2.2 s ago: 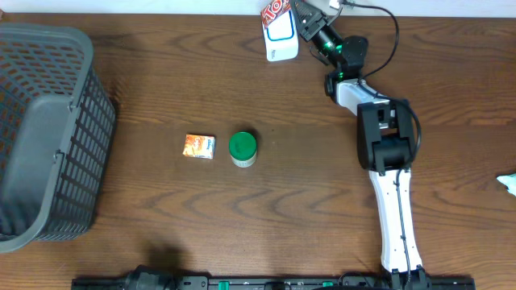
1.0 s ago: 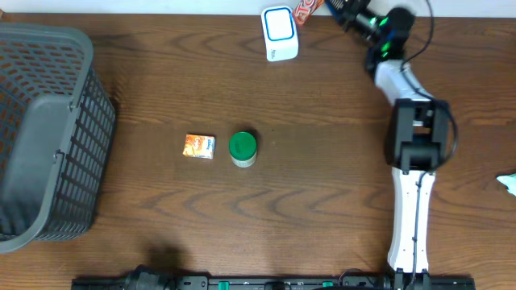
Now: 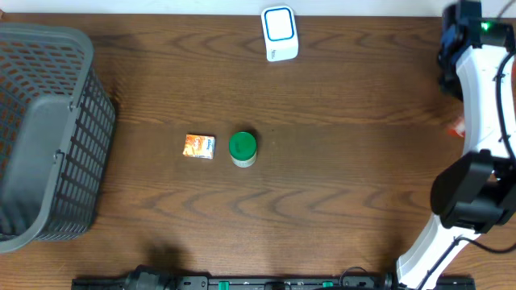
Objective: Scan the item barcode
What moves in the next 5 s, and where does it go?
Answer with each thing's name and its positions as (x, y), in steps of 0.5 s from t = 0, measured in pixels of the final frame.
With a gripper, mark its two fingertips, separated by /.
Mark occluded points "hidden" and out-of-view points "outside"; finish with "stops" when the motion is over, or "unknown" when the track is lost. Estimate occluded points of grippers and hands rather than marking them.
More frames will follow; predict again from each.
red candy bar: (471, 115) hidden (490, 180) stops
white jar with green lid: (243, 149) (243, 149) (243, 149) (243, 149) (243, 149) (243, 150) (245, 151) (254, 149) (277, 146) (285, 145) (285, 146)
robot's right gripper: (483, 100)/(483, 100) (488, 161)/(500, 165) (405, 72)/(436, 95) (296, 100)/(321, 133) (251, 119)/(266, 155) (245, 130)/(256, 164) (240, 147)/(249, 168) (247, 144)/(267, 152) (277, 166)/(304, 142) (258, 142)/(295, 126) (281, 121)/(304, 149)

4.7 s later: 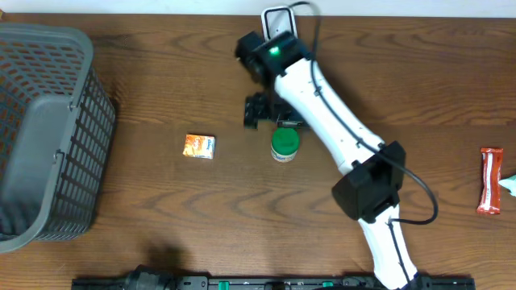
white jar with green lid: (285, 144) (285, 146) (286, 149) (294, 147) (304, 147) (304, 147) (304, 147) (302, 143) (300, 140) (298, 137) (296, 135)
robot's right gripper: (260, 126)/(300, 132) (280, 127)/(297, 156) (281, 139)/(293, 167) (283, 144)/(299, 157) (297, 160)/(329, 143) (277, 142)/(315, 127) (279, 127)/(312, 146) (284, 137)/(310, 159) (285, 139)/(311, 159) (281, 131)/(308, 141) (272, 135)/(307, 136)

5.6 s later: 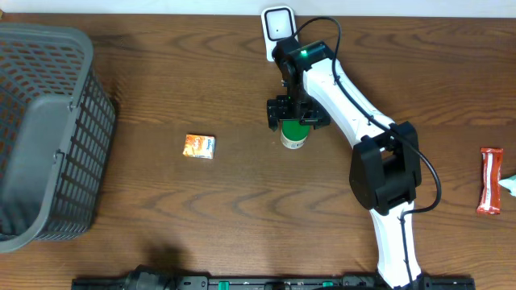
white jar with green lid: (294, 132) (294, 132) (294, 132) (294, 131) (293, 133) (297, 134) (299, 135) (299, 135) (297, 137) (291, 143) (285, 149)
robot's right gripper: (275, 129)/(312, 128) (277, 137)/(310, 135) (276, 136)/(309, 135) (280, 138)/(306, 137) (279, 140)/(303, 140) (280, 142)/(306, 135) (281, 146)/(311, 138) (282, 142)/(309, 135) (286, 143)/(308, 138) (281, 154)/(303, 151) (265, 154)/(287, 160)

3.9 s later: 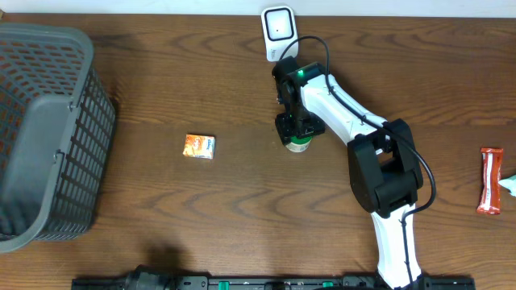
white jar with green lid: (298, 135) (292, 142) (286, 148) (280, 151) (264, 134) (241, 115) (235, 110) hidden hidden hidden hidden
robot's right gripper: (286, 143)/(308, 138) (284, 154)/(306, 150) (266, 154)/(288, 159) (263, 154)/(285, 162) (244, 130)/(261, 140) (220, 115)/(233, 119) (221, 116)/(246, 104) (235, 82)/(262, 76) (255, 68)/(281, 66) (267, 45)/(291, 42) (262, 33)/(285, 28)

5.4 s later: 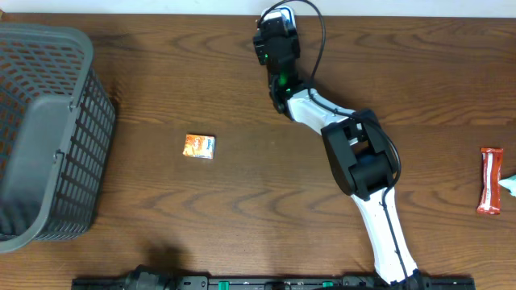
white jar with green lid: (274, 24) (289, 24) (367, 66) (446, 107) (472, 137) (472, 147) stops
robot's right gripper: (265, 26)/(287, 21) (277, 26)/(299, 21) (326, 50)/(353, 49) (447, 98)/(468, 116) (462, 136)/(478, 154) (508, 77)/outside (358, 56)/(392, 82) (229, 123)/(267, 126) (189, 138)/(226, 137) (178, 134)/(213, 133) (176, 144)/(211, 142)

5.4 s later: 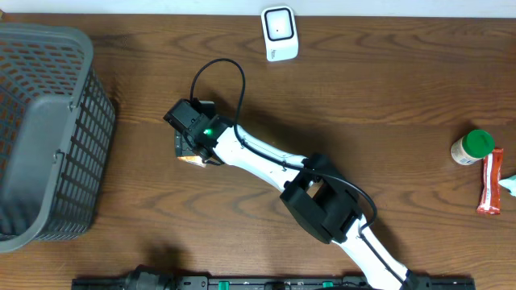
small orange and white packet: (193, 153) (220, 160) (283, 144) (300, 142) (302, 142) (302, 144) (301, 149) stops
robot's right gripper: (184, 145)/(214, 145) (213, 154)/(236, 154) (276, 134)/(303, 134) (289, 125)/(323, 131) (281, 120)/(292, 123) (302, 123)/(304, 123) (291, 134)/(291, 134) (270, 118)/(306, 114) (279, 131)/(317, 127) (272, 138)/(316, 127) (296, 123)/(341, 122)

